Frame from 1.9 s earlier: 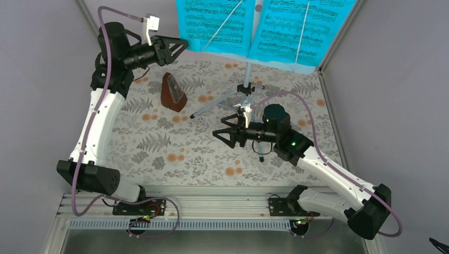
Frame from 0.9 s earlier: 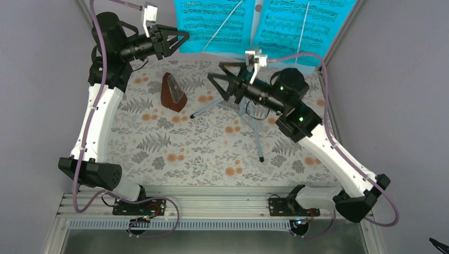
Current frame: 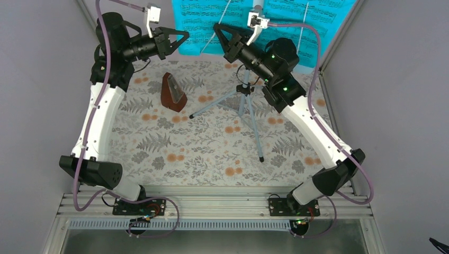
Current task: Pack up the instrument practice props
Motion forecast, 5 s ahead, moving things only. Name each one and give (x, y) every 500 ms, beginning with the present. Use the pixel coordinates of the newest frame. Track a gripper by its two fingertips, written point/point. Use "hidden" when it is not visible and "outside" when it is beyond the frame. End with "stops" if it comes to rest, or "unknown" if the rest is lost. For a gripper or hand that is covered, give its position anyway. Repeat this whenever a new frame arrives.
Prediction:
teal sheet music page: (213, 25) (172, 21) (155, 62) (182, 111) (189, 134) (184, 138) stops
robot's left gripper: (187, 35)/(188, 35) (153, 33)/(154, 33) (143, 93)/(143, 93) (176, 134)/(176, 134) (192, 144)/(193, 144) (172, 150)/(185, 145) (141, 120)/(162, 114) (172, 88)/(187, 94) (229, 72)/(242, 86) (247, 52)/(264, 64) (257, 52)/(270, 61)
robot's right gripper: (215, 26)/(215, 26) (212, 25)/(213, 25) (213, 27)/(214, 26) (213, 28)/(214, 27) (214, 30)/(216, 29) (207, 41)/(223, 32) (213, 59)/(228, 39) (219, 118)/(228, 99) (256, 82)/(280, 64) (279, 44)/(311, 42) (292, 38)/(317, 39)

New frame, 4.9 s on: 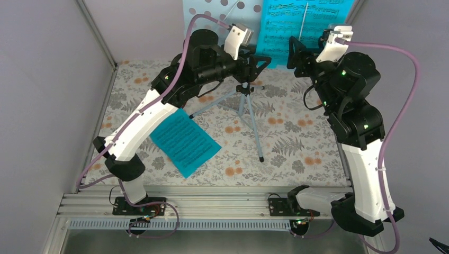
teal sheet music page: (302, 32) (304, 33) (303, 33) (294, 35) (268, 43) (217, 69) (203, 127) (188, 139) stops
robot's left gripper: (256, 51)/(270, 61) (256, 53)/(268, 61) (268, 52)/(274, 56) (264, 53)/(264, 53) (249, 62)/(250, 62) (201, 112)/(201, 112) (193, 153)/(193, 153) (187, 156)/(187, 156) (172, 138)/(192, 134) (156, 92)/(181, 94) (159, 85)/(183, 91)
robot's right gripper: (292, 38)/(319, 39) (289, 40)/(307, 39) (289, 40)/(299, 39) (292, 47)/(294, 46) (291, 44)/(292, 44) (274, 52)/(302, 46) (271, 68)/(298, 57) (266, 75)/(291, 65) (269, 83)/(294, 74) (255, 118)/(273, 117) (241, 136)/(256, 136)

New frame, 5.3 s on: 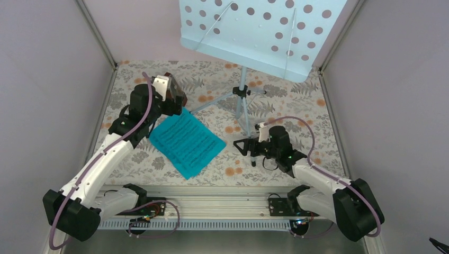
robot's right gripper: (234, 143)/(247, 141) (241, 134)/(255, 133) (252, 104)/(258, 114) (254, 85)/(251, 102) (245, 85)/(244, 100) (245, 88)/(244, 98) (244, 90)/(243, 95) (244, 90)/(243, 96) (243, 92)/(243, 94) (248, 93)/(248, 94) (250, 96)/(251, 96)

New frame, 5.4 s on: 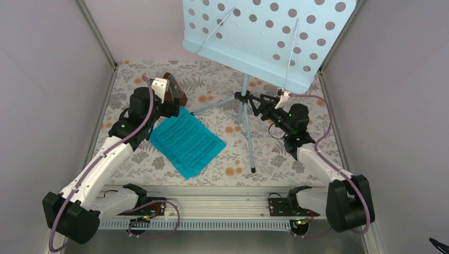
robot's right gripper: (250, 96)/(261, 95) (254, 96)/(260, 95) (251, 99)/(253, 99) (251, 98)/(251, 98) (251, 97)/(252, 96) (254, 93)/(263, 86) (260, 97)/(274, 95) (261, 96)/(262, 108) (255, 89)/(252, 103) (253, 88)/(250, 99) (251, 93)/(251, 95)

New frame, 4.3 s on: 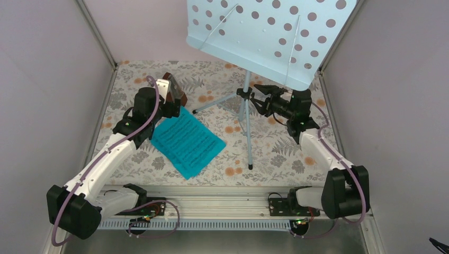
light blue tripod music stand: (264, 51) (264, 51) (264, 51) (264, 51) (264, 51) (271, 52) stops
robot's left gripper: (156, 93)/(179, 98) (155, 93)/(179, 98) (156, 93)/(179, 98) (156, 93)/(180, 99) (157, 93)/(180, 99) (157, 93)/(181, 99) (159, 93)/(182, 100) (170, 93)/(192, 103) (202, 103)/(216, 113) (227, 116)/(238, 125) (242, 114)/(253, 121)
robot's right gripper: (255, 86)/(251, 98) (252, 92)/(250, 96) (252, 89)/(249, 99) (253, 94)/(252, 97) (252, 94)/(252, 96) (258, 94)/(258, 94) (259, 95)/(262, 95) (281, 91)/(294, 92) (269, 73)/(273, 65) (258, 68)/(258, 58) (255, 61)/(255, 54)

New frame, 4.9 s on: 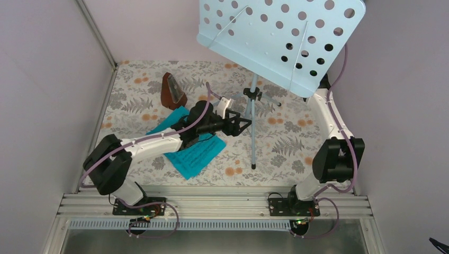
light blue tripod music stand: (274, 53) (273, 53) (274, 53) (283, 62) (277, 62) (279, 67) (281, 72) (282, 72) (285, 71) (290, 76) (289, 88)
robot's left gripper: (241, 115)/(251, 123) (246, 113)/(257, 119) (250, 113)/(256, 116) (256, 115)/(258, 117) (259, 117)/(261, 119) (257, 120)/(260, 124) (238, 108)/(252, 124) (253, 108)/(267, 125) (261, 110)/(270, 121) (262, 116)/(269, 124) (244, 138)/(251, 145)
robot's right gripper: (255, 61)/(255, 54) (253, 62)/(253, 59) (253, 64)/(253, 60) (257, 68)/(258, 64) (254, 82)/(256, 79) (255, 88)/(257, 84) (256, 90)/(258, 86) (256, 89)/(258, 86) (260, 84)/(262, 82) (267, 87)/(270, 85) (262, 110)/(265, 111)

